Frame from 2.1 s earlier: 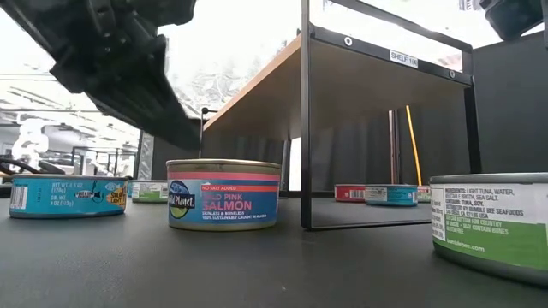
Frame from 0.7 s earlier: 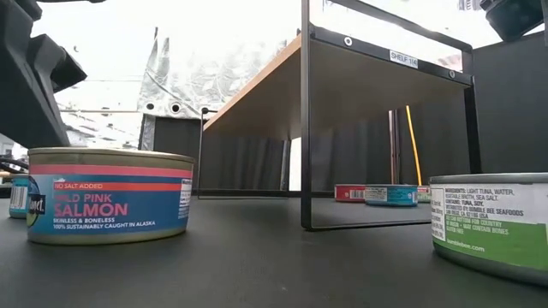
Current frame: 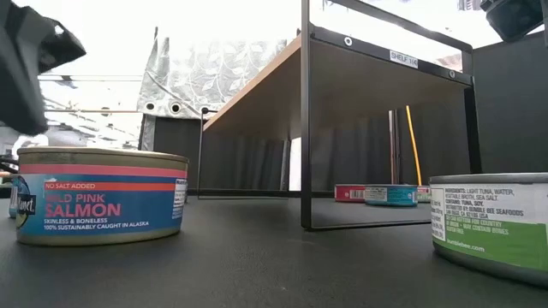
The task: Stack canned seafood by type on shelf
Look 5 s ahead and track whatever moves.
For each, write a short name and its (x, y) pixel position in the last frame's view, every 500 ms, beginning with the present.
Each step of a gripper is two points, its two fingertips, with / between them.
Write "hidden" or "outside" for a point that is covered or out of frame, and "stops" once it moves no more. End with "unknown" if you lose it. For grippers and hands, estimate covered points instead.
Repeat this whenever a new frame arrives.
blue and pink salmon can: (103, 196) (104, 196) (104, 196) (104, 196) (112, 196) (121, 196) (120, 194) (116, 191) (112, 188) (4, 155) (2, 155)
left gripper: (34, 133)/(41, 129) (33, 163)/(39, 157) (39, 154)/(45, 149) (44, 146)/(52, 141) (53, 153)/(59, 147) outside outside outside (56, 157)/(63, 152) outside outside
right gripper: outside outside outside (528, 61)/(535, 62) (527, 61)/(534, 63) (527, 61)/(534, 62) (528, 62)/(535, 64) (528, 63)/(535, 66) (529, 65)/(536, 68) (529, 67)/(536, 69) (514, 69)/(521, 72)

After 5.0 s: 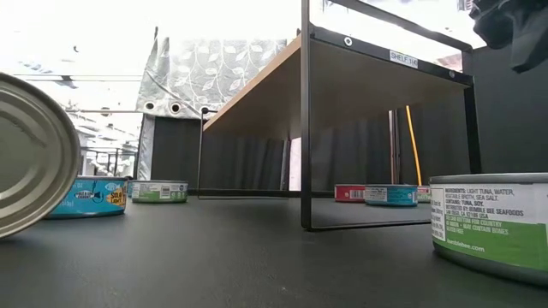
blue and pink salmon can: (2, 155) (13, 156) (19, 157) (19, 157) (19, 157) hidden hidden hidden hidden (270, 57) (266, 63)
right gripper: (514, 69)/(521, 72) (514, 63)/(521, 66) (512, 58)/(519, 60) (512, 58)/(519, 61) (514, 59)/(521, 61) outside outside outside outside outside outside

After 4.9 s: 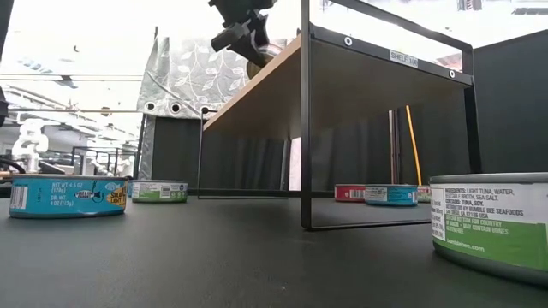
left gripper: (264, 67)/(270, 61) (262, 68)/(269, 62) (266, 68)/(267, 63) (268, 61)/(263, 61) (263, 48)/(268, 39) outside outside outside outside outside outside

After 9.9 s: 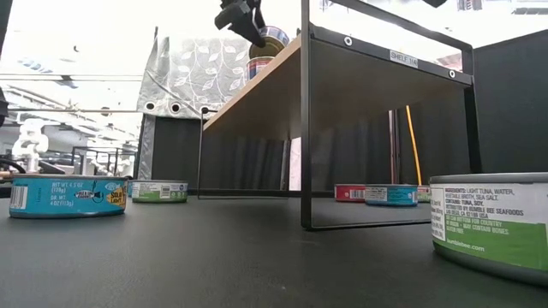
left gripper: (263, 46)/(266, 38) (259, 50)/(265, 39) (260, 45)/(257, 45) outside outside outside outside outside outside outside outside

